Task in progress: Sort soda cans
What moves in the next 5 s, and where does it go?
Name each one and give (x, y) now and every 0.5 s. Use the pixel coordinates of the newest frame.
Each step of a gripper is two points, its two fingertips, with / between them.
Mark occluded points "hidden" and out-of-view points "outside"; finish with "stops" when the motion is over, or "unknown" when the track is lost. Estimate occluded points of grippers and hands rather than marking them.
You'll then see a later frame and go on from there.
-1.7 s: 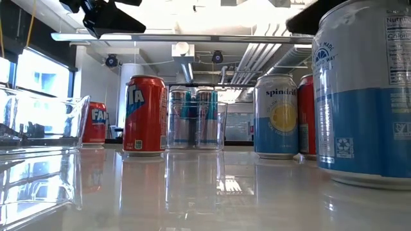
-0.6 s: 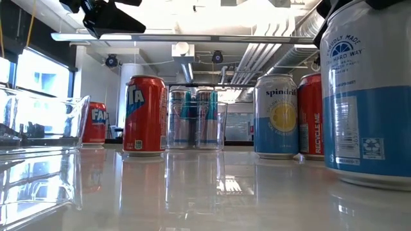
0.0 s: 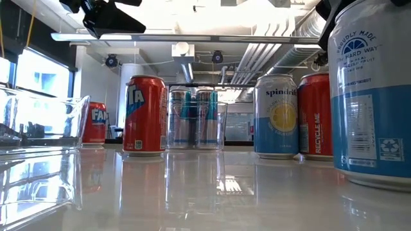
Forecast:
white and blue Spindrift can: (377, 92) (379, 93) (380, 94) (379, 93) (381, 53) (390, 37) (403, 57) hidden hidden hidden hidden
robot's right gripper: (401, 18)/(331, 56) outside/(342, 89) outside/(339, 83) outside/(338, 62) (378, 7)/(330, 40) outside (403, 25)/(403, 36) outside outside outside outside

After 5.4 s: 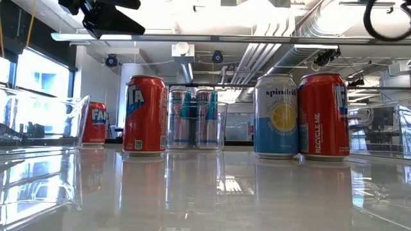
robot's left gripper: (144, 31)/(139, 8) (144, 31)/(139, 8) (145, 30)/(140, 8) (146, 30)/(142, 8) (146, 30)/(142, 8) (146, 30)/(141, 8) (149, 34)/(146, 14) (148, 37)/(146, 18) stops
robot's right gripper: outside outside (368, 31)/(378, 49) (310, 70)/(322, 76) (318, 105)/(324, 105) (302, 78)/(308, 80) (286, 76)/(297, 78) (294, 108)/(310, 107) (297, 106)/(313, 105) (304, 110)/(321, 107) (302, 117)/(319, 114)

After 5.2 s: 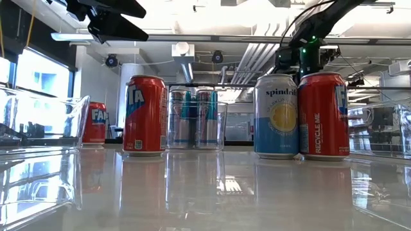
white and blue Spindrift can: hidden hidden (297, 89) (318, 74) (371, 71) (390, 90) (410, 110) hidden hidden hidden hidden
robot's right gripper: (302, 118)/(318, 115) (303, 115)/(316, 113) (291, 86)/(304, 86) (313, 49)/(322, 57) (364, 50)/(374, 57) (404, 79)/(410, 79) outside outside outside outside (304, 0)/(302, 26)

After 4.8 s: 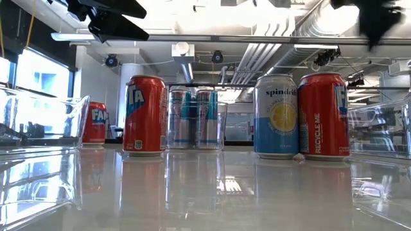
white and blue Spindrift can: (276, 117) (276, 117) (279, 97) (285, 64) (291, 31) (317, 28) (358, 46) (399, 63) (407, 56) (410, 74) hidden
robot's right gripper: (360, 39)/(369, 52) (277, 23)/(265, 39) (269, 80)/(263, 87) (276, 104)/(268, 108) (261, 27)/(257, 40) outside/(352, 15) (393, 27)/(384, 42) (410, 46)/(400, 59) outside/(410, 51) outside outside

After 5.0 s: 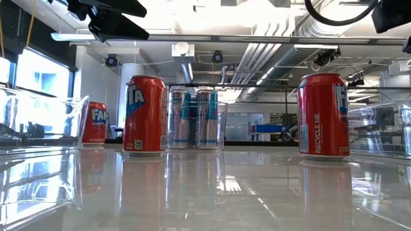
robot's left gripper: (149, 36)/(146, 16) (149, 36)/(146, 16) (149, 36)/(146, 16) (149, 36)/(146, 16) outside outside outside outside outside outside outside
robot's right gripper: outside outside outside (360, 15)/(352, 39) outside outside outside outside outside stops

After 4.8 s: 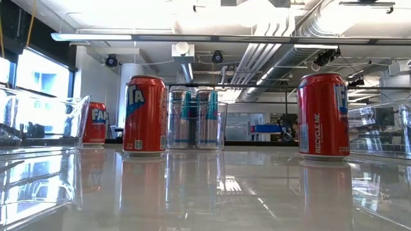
robot's left gripper: outside outside outside (142, 35)/(122, 3) (172, 76)/(162, 56) (184, 78)/(175, 41) (188, 54)/(174, 20) outside outside (103, 3)/outside (104, 3)/outside
robot's right gripper: outside outside outside outside outside outside outside/(276, 6) outside/(188, 26) (165, 22)/(173, 57) (165, 56)/(173, 81) (163, 60)/(173, 83)

